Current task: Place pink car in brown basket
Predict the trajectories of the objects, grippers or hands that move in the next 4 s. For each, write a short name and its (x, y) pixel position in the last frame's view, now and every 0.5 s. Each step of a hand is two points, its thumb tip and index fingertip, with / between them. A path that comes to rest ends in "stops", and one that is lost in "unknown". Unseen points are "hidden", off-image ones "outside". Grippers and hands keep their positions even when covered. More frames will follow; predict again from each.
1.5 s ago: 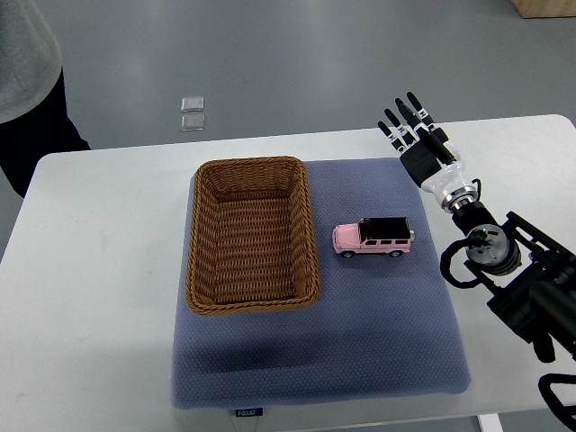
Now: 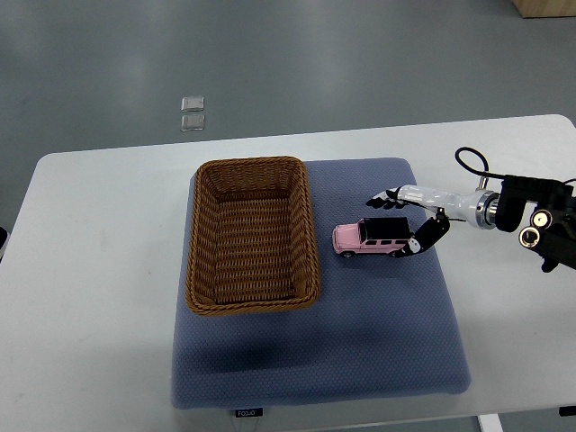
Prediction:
pink toy car: (373, 237) (371, 237) (379, 213) (365, 195) (307, 209) (249, 223) (248, 237) stops
black and white robot hand: (393, 255)/(367, 204) (389, 251)/(365, 215) (395, 226)/(374, 193) (381, 207)/(362, 173) (324, 220)/(303, 185) (268, 233)/(245, 197) (275, 208)/(247, 155) (366, 142)/(342, 86) (473, 116)/(442, 74)

